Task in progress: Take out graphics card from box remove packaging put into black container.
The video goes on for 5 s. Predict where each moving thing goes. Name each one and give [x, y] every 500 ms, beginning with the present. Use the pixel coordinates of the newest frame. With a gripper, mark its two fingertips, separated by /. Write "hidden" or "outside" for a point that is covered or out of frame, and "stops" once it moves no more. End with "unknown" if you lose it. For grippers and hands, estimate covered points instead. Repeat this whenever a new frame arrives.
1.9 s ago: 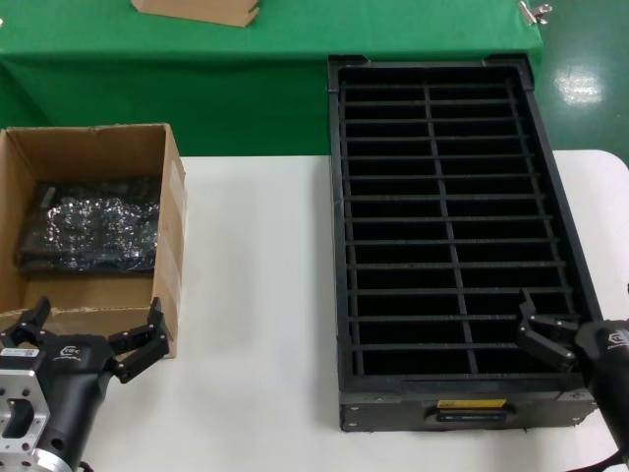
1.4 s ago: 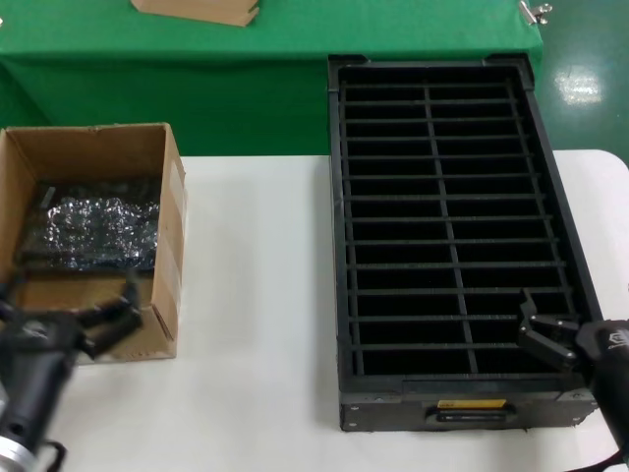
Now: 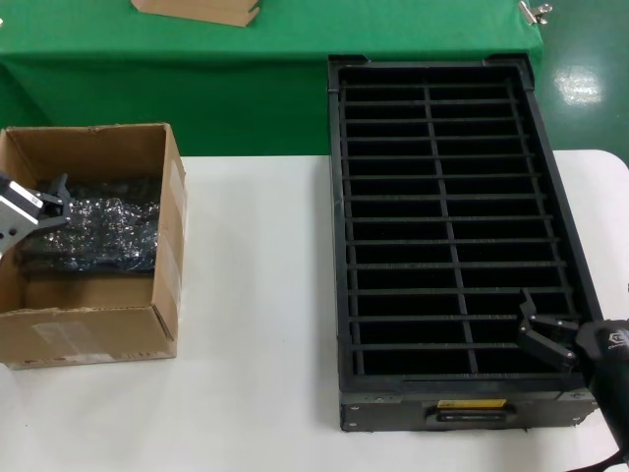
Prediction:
robot's left gripper: outside/[58, 179] outside/[58, 180] [24, 74]/[74, 164] [28, 90]/[64, 177] [70, 117]/[93, 204] [77, 119]/[96, 206] [83, 122]/[95, 209] [87, 130]/[88, 218] [84, 211]/[68, 295] [63, 204]/[52, 289] [52, 203]/[47, 287]

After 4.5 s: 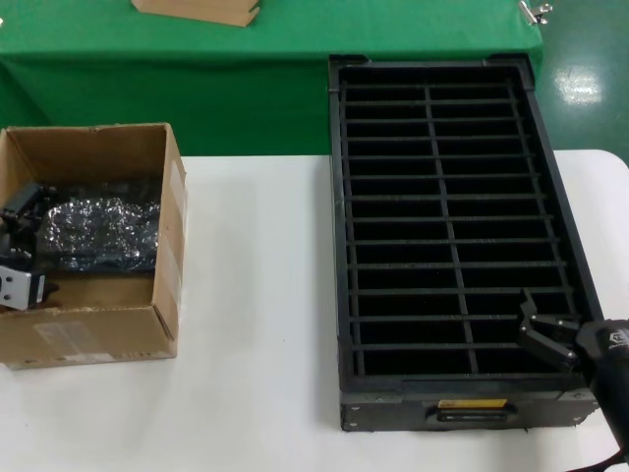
translucent anti-static bag: [94, 224] [94, 224] [94, 224] [95, 224] [96, 223] [97, 222] [99, 219] [100, 214] [98, 199] [82, 156] [59, 115]
graphics card: [86, 226] [86, 226] [86, 226] [88, 226] [89, 225] [90, 224] [93, 221] [94, 216] [93, 202] [77, 159] [51, 118]
robot's left gripper: [63, 204]/[52, 289] [52, 203]/[47, 287] [49, 193]/[53, 272] [49, 190]/[57, 257] [50, 193]/[56, 227] [69, 220]/[71, 235] [78, 226]/[79, 231] [59, 208]/[61, 213] [43, 170]/[46, 174] [19, 132]/[24, 136] outside

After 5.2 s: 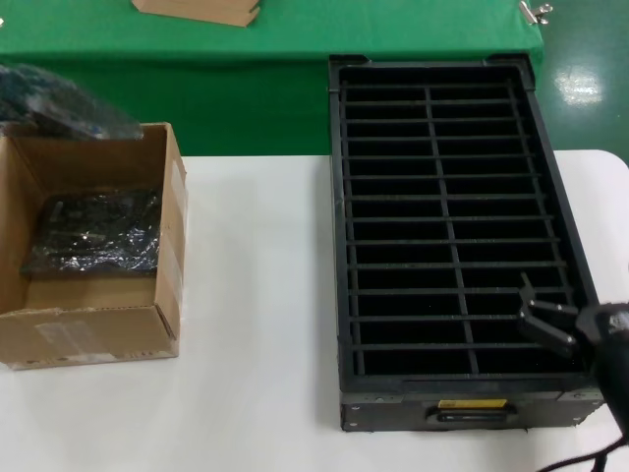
translucent anti-static bag: [49, 102] [74, 110] [110, 135] [142, 157] [142, 152] [145, 148] [150, 144] [156, 139] [162, 133] [159, 137] [147, 141]
graphics card: [41, 104] [65, 110] [102, 134] [134, 155] [137, 153] [140, 150] [145, 145] [149, 140] [152, 134] [150, 137] [139, 140]
robot's left gripper: outside outside/[4, 86] [49, 103]/[55, 108] [89, 122]/[95, 127] [104, 123]/[110, 127] [106, 113]/[112, 117] [100, 108]/[106, 113] [110, 102]/[116, 107] [109, 99]/[115, 103] [111, 102]/[116, 107] [99, 104]/[104, 109]
robot's right gripper: [520, 278]/[627, 264] [474, 223]/[580, 188] [368, 180]/[463, 125] [280, 171]/[366, 105] [235, 184]/[308, 119] [230, 185]/[276, 143] [239, 178]/[262, 157] [237, 174]/[242, 170] [236, 179]/[240, 175] [240, 176]/[244, 172] [244, 171]/[248, 168]

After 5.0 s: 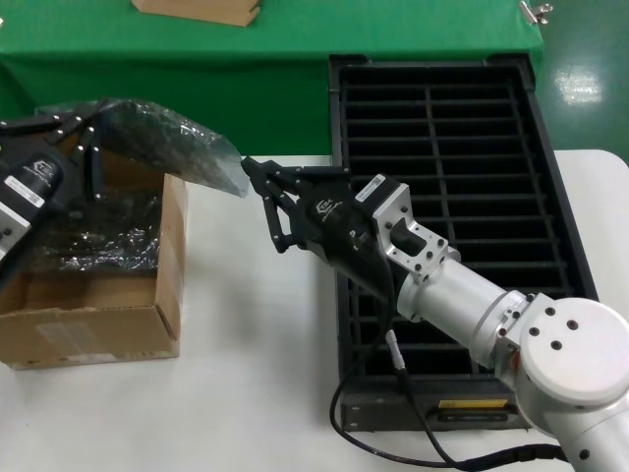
translucent anti-static bag: [147, 141] [172, 147] [187, 148] [200, 150] [212, 152] [211, 152] [217, 157] [218, 160] [222, 167] [223, 170] [218, 164]
graphics card: [139, 140] [165, 147] [180, 148] [191, 150] [201, 151] [201, 153] [206, 158] [205, 160] [210, 167] stops
robot's left gripper: [99, 104]/[104, 109] [128, 114]/[134, 119] [145, 112]/[150, 117] [161, 106]/[166, 111] [169, 105]/[174, 110] [166, 105]/[172, 110] [174, 105]/[179, 111] [168, 106]/[173, 111] [175, 113]/[181, 118] [174, 120]/[179, 125] [170, 120]/[175, 125]
robot's right gripper: [244, 171]/[248, 168] [243, 171]/[247, 167] [245, 174]/[249, 170] [236, 184]/[247, 173] [232, 191]/[252, 171] [228, 190]/[238, 180] [227, 194]/[232, 188] [222, 199]/[237, 184] [215, 207]/[246, 175] [220, 197]/[241, 174] [225, 187]/[234, 177]

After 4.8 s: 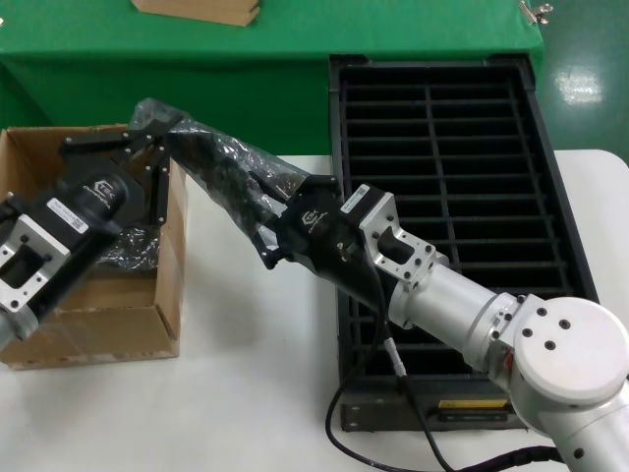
translucent anti-static bag: [221, 170] [213, 155] [195, 130] [149, 107] [110, 68] [83, 47] [74, 53] [65, 57] [81, 64] [104, 79] [116, 91]
graphics card: [210, 167] [207, 163] [214, 154] [239, 146] [277, 160] [324, 183] [384, 219] [435, 250] [432, 259] [424, 258] [421, 254]
robot's left gripper: [171, 122]/[177, 127] [163, 118]/[168, 123] [136, 109]/[141, 113] [82, 94]/[88, 99] [21, 87]/[28, 91] [16, 95]/[23, 97] [19, 108]/[26, 109] [14, 106]/[21, 107] [30, 116]/[37, 117] [52, 134]/[58, 135] [62, 146]/[69, 148]
robot's right gripper: [223, 190]/[235, 178] [232, 182]/[241, 172] [242, 174]/[252, 164] [265, 173]/[274, 163] [307, 172]/[315, 160] [338, 190]/[344, 177] [393, 209]/[396, 195] [443, 249]/[444, 236] [440, 257]/[440, 245] [428, 256]/[428, 244] [424, 247]/[424, 236]

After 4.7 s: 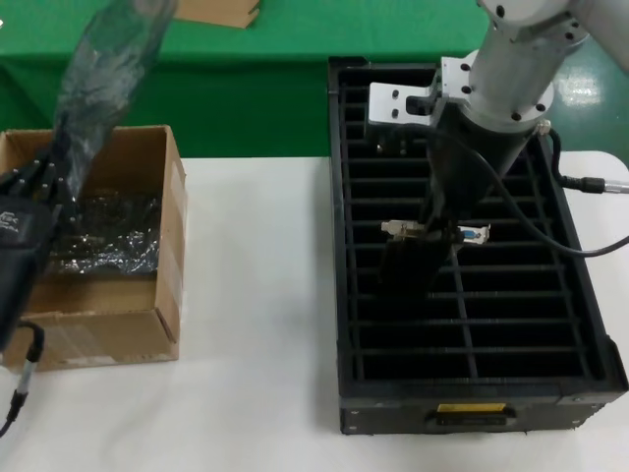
translucent anti-static bag: [111, 87] [119, 94] [128, 101] [133, 99] [138, 97] [143, 97] [153, 98] [208, 93] [255, 169] [261, 203] [266, 237]
graphics card: [422, 256] [421, 253] [421, 250] [420, 253] [419, 256] [414, 273] [411, 283] stops
robot's left gripper: [56, 141]/[63, 142] [66, 147]/[73, 149] [75, 149]/[81, 151] [77, 149]/[83, 151] [82, 148]/[88, 150] [88, 151]/[95, 152] [105, 148]/[111, 149] [174, 142]/[179, 142] [218, 211]/[223, 210] [233, 256]/[237, 254] [243, 265]/[248, 263]
robot's right gripper: [426, 253]/[426, 242] [424, 242]/[423, 231] [423, 239]/[422, 227] [415, 245]/[414, 233] [417, 249]/[416, 238] [421, 256]/[419, 234] [422, 247]/[421, 194] [437, 204]/[448, 120] [454, 187]/[477, 86] [458, 180]/[481, 75] [470, 187]/[495, 84]

